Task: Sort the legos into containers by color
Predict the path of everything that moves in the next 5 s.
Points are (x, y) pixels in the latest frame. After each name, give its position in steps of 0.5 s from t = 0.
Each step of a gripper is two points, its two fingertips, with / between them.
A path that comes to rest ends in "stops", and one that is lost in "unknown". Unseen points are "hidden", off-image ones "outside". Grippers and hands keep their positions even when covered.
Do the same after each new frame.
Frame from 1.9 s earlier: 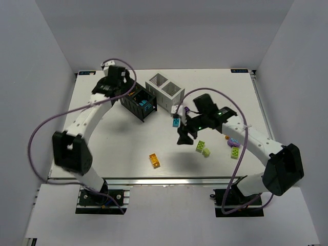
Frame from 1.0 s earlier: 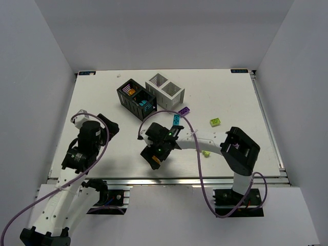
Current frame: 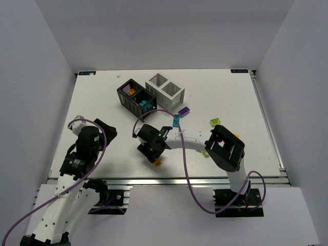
orange flat lego brick: (156, 161) (155, 146) (137, 91) (126, 81) (127, 84) (129, 92) stops
robot's left gripper: (102, 140)/(114, 128) (101, 140)/(113, 128) (103, 139)/(114, 127) (104, 140)/(116, 128) (106, 140)/(118, 129) (112, 136)/(123, 126) (118, 132)/(126, 125) (123, 130)/(131, 124) (124, 129)/(132, 123) (130, 130)/(138, 124) (135, 130)/(144, 125)
robot's right gripper: (150, 161)/(155, 155) (149, 149)/(151, 144) (136, 93)/(139, 87) (120, 80)/(124, 75) (122, 80)/(126, 76) (124, 82)/(131, 75) (138, 77)/(142, 73) (163, 79)/(164, 78) (168, 86)/(169, 85) (170, 87)/(171, 86) (171, 87)/(172, 85)

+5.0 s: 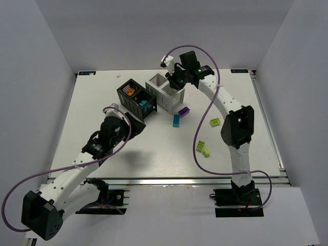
teal lego brick: (176, 121) (176, 121) (176, 121) hidden hidden (176, 121) (176, 121) (175, 122) hidden (146, 97) (144, 99)
robot's left gripper: (135, 130)/(145, 125) (143, 127)/(153, 123) (152, 124)/(164, 120) (174, 121)/(189, 122) (171, 118)/(185, 122) (170, 116)/(180, 119) (172, 120)/(180, 121) (172, 123)/(178, 124) (168, 102)/(175, 102) (143, 93)/(149, 92) (135, 95)/(149, 93)
robot's right gripper: (171, 87)/(173, 85) (173, 88)/(181, 78) (187, 89)/(197, 79) (210, 96)/(211, 94) (208, 105)/(213, 100) (210, 104)/(216, 98) (210, 104)/(216, 98) (210, 104)/(215, 99) (209, 105)/(213, 101) (206, 106)/(206, 106) (203, 110)/(208, 104)

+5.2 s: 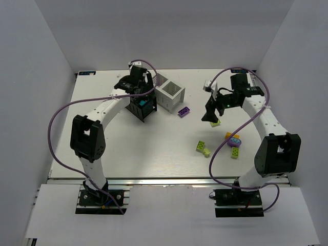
purple rectangular lego brick: (183, 111) (183, 111) (183, 111) (183, 111) (184, 113) (181, 107) (172, 84) (161, 67) (157, 69) (156, 72) hidden
robot's left gripper: (134, 94)/(150, 91) (119, 107)/(136, 101) (112, 131)/(126, 123) (111, 133)/(125, 123) (111, 133)/(125, 123) (113, 134)/(127, 124) (115, 133)/(128, 124) (115, 133)/(128, 124) (114, 135)/(127, 126) (114, 136)/(127, 126) (119, 137)/(130, 127)
robot's right gripper: (202, 119)/(205, 107) (198, 119)/(191, 105) (188, 118)/(182, 108) (187, 116)/(183, 108) (187, 115)/(184, 111) (185, 111)/(184, 105) (174, 80)/(176, 74) (161, 72)/(164, 67) (156, 74)/(160, 70) (155, 75)/(159, 71) (153, 81)/(162, 72)

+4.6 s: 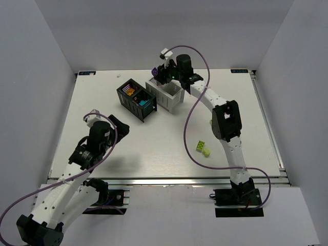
purple rectangular lego brick: (155, 72) hidden (159, 84) (159, 84) (159, 84) (159, 84) (159, 84) (159, 84) hidden hidden hidden
lime green lego brick: (200, 146) (200, 146) (200, 146) (200, 146) (200, 146) (200, 146) (200, 146) (198, 143) hidden hidden (172, 92)
robot's left gripper: (115, 136)/(127, 126) (124, 133)/(130, 128) (155, 131)/(164, 127) (186, 135)/(200, 136) (194, 137)/(208, 140) (195, 140)/(207, 144) (197, 143)/(206, 146) (195, 137)/(201, 139) (177, 90)/(183, 89) (170, 84)/(176, 84) (164, 84)/(176, 83)
robot's right gripper: (155, 78)/(159, 73) (155, 82)/(164, 73) (203, 86)/(212, 77) (232, 117)/(240, 113) (234, 121)/(240, 118) (234, 121)/(240, 118) (234, 120)/(240, 118) (231, 122)/(241, 116) (233, 122)/(237, 119) (231, 124)/(236, 119) (230, 126)/(237, 116)

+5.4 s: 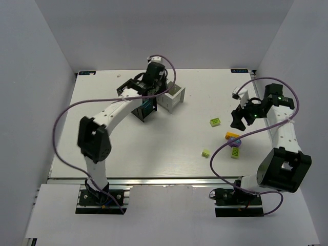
long yellow-orange lego brick: (232, 136) (232, 136) (232, 136) (234, 135) (231, 122) (217, 109) (195, 112) (189, 110) (188, 114) (192, 108) (202, 103)
rounded purple lego with blue pattern: (234, 142) (234, 142) (234, 142) (235, 142) (231, 129) (215, 116) (191, 119) (185, 116) (183, 121) (174, 111) (156, 87)
robot's left gripper: (162, 88)/(166, 87) (138, 113)/(151, 109) (133, 127)/(145, 121) (131, 128)/(143, 122) (131, 128)/(143, 122) (142, 126)/(152, 121) (171, 122)/(182, 119) (177, 121)/(188, 118) (183, 119)/(187, 118) (175, 116)/(180, 115) (147, 68)/(153, 66)
robot's right gripper: (231, 126)/(238, 115) (226, 135)/(233, 126) (226, 137)/(231, 130) (229, 137)/(231, 134) (225, 124)/(227, 121) (209, 107)/(212, 104) (187, 111)/(190, 109) (183, 107)/(186, 106) (182, 111)/(185, 110) (194, 100)/(197, 99) (198, 97)/(202, 96)

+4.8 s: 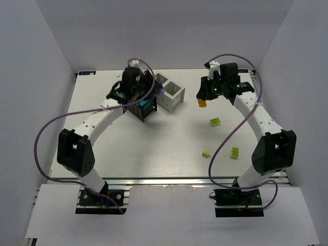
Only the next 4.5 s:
long yellow-orange lego brick: (201, 101) (202, 106) (202, 108) (190, 103) (162, 88) (139, 79) (131, 75) (129, 78) (129, 84) hidden
rounded purple lego with blue pattern: (158, 91) (152, 77) (156, 80) (158, 81) hidden hidden hidden hidden hidden hidden
robot's left gripper: (157, 89)/(162, 87) (149, 75)/(154, 73) (150, 75)/(156, 72) (149, 68)/(160, 64) (113, 99)/(124, 94) (110, 127)/(121, 119) (107, 135)/(118, 126) (106, 138)/(117, 129) (106, 139)/(117, 129) (114, 132)/(123, 126)
robot's right gripper: (197, 96)/(201, 95) (198, 101)/(201, 99) (198, 106)/(201, 103) (192, 104)/(194, 101) (159, 86)/(161, 83) (133, 79)/(135, 75) (127, 70)/(130, 67) (125, 74)/(128, 71) (126, 81)/(129, 78) (126, 89)/(135, 78)

